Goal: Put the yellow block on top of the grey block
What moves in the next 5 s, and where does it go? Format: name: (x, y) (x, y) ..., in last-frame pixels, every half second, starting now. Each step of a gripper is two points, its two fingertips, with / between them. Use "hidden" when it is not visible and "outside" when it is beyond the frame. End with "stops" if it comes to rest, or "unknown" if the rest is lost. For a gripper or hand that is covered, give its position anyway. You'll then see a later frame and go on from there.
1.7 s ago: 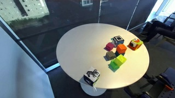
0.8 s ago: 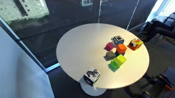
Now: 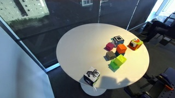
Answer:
yellow block: (120, 60) (120, 60) (120, 60) (120, 60) (120, 60) (120, 60) (120, 60) (120, 60) (120, 61) (120, 60) (119, 56)
gripper: (174, 36)/(162, 44) (153, 41)/(142, 47) (141, 47)/(130, 52) (133, 50)/(123, 55) (132, 52)/(122, 57) (132, 53)/(122, 57) (128, 54)/(118, 58) (125, 57)/(116, 61) (124, 58)/(117, 62) (122, 58)/(118, 61) (121, 55)/(116, 57)

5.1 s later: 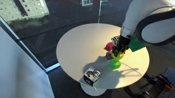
yellow block: (118, 55) (116, 53) (115, 52) (114, 52) stops
gripper: (121, 54)/(116, 56) (119, 52)/(114, 53) (118, 50)/(112, 52) (117, 50)/(112, 51) (116, 51)/(111, 52) (120, 50)/(110, 52) (123, 48)/(113, 52) (132, 48)/(122, 53) (143, 45)/(133, 52) (154, 43)/(144, 50) (164, 39)/(154, 46)

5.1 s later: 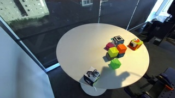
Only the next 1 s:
gripper: (166, 38)/(156, 45) (174, 34)/(164, 42) (174, 35)/(164, 42)

